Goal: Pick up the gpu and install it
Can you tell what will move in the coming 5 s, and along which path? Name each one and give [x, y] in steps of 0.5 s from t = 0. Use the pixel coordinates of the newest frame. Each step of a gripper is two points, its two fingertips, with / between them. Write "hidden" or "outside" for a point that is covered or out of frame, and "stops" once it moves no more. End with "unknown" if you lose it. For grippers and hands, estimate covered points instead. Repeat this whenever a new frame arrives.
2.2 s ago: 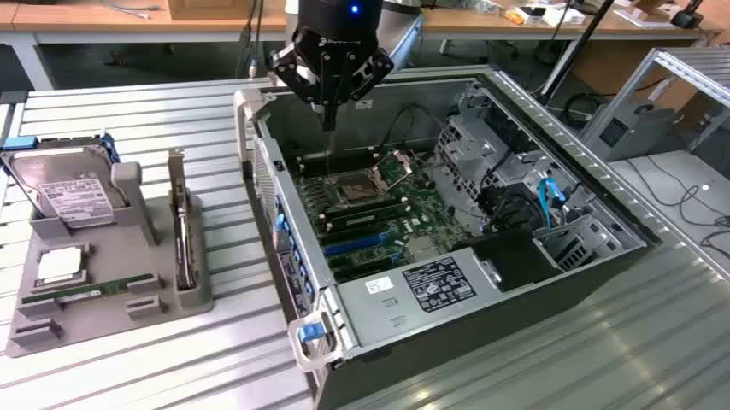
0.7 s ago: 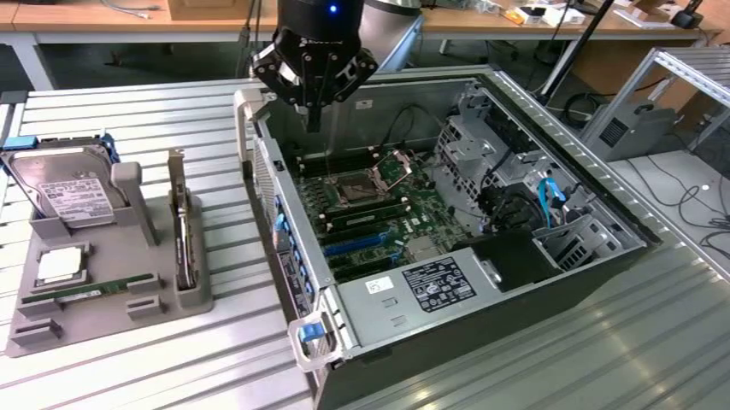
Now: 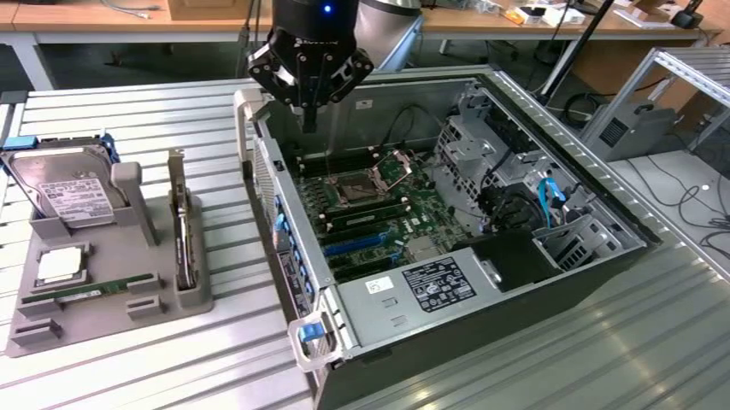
gripper: [308, 128]/[307, 128] [305, 128]/[305, 128] [304, 128]/[303, 128] [302, 128]/[302, 128] [301, 128]/[300, 128] [300, 128]/[299, 129] [298, 129]/[297, 129] [295, 129]/[295, 129] [292, 129]/[291, 130] [288, 130]/[288, 130] [282, 131]/[281, 131]

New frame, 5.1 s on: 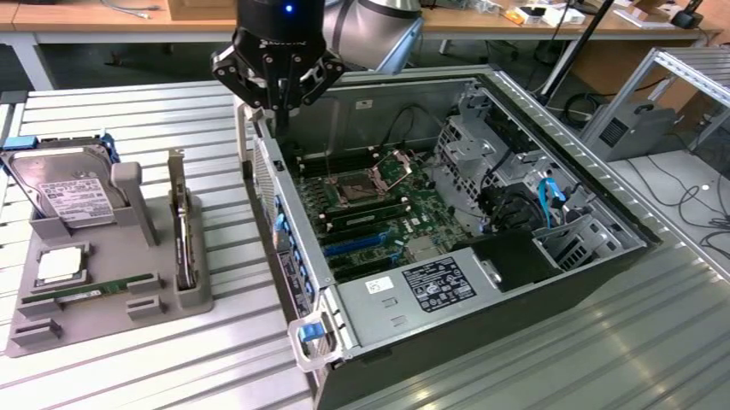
gripper: [281, 131]/[281, 131] [275, 131]/[275, 131] [270, 132]/[270, 132] [267, 132]/[266, 132] [265, 133]/[264, 133] [262, 133]/[262, 133] [260, 133]/[259, 133] [258, 133]/[258, 133] stops

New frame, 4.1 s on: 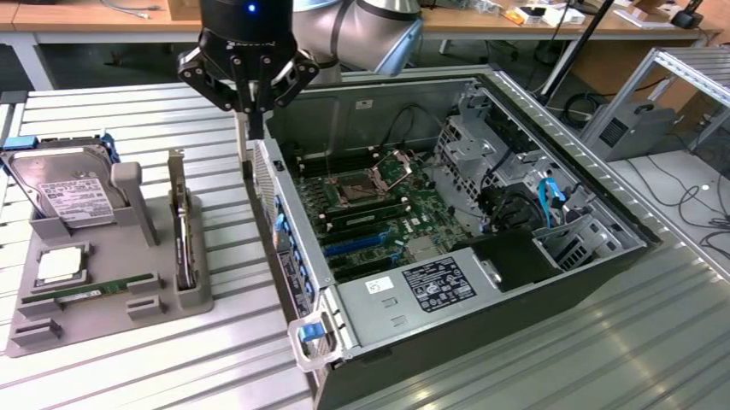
gripper: [256, 134]/[255, 134] [254, 134]/[254, 134] [252, 134]/[251, 134] [249, 134]/[249, 134] [248, 135]/[247, 135] [244, 135]/[244, 135] [236, 136]/[235, 136] [228, 137]/[228, 137] [222, 138]/[221, 138] [214, 139]/[214, 139] [209, 139]/[208, 139]

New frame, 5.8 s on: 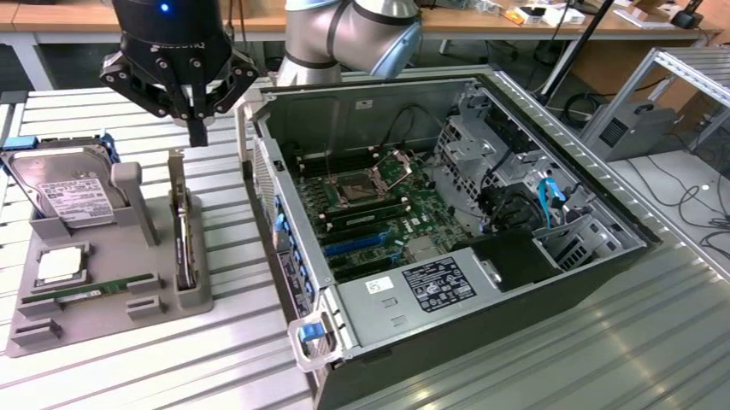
gripper: [199, 140]/[199, 140] [192, 141]/[191, 141] [186, 142]/[186, 142] [186, 142]/[185, 142] [186, 142]/[185, 142] [188, 142]/[183, 142] [202, 140]/[168, 143] stops

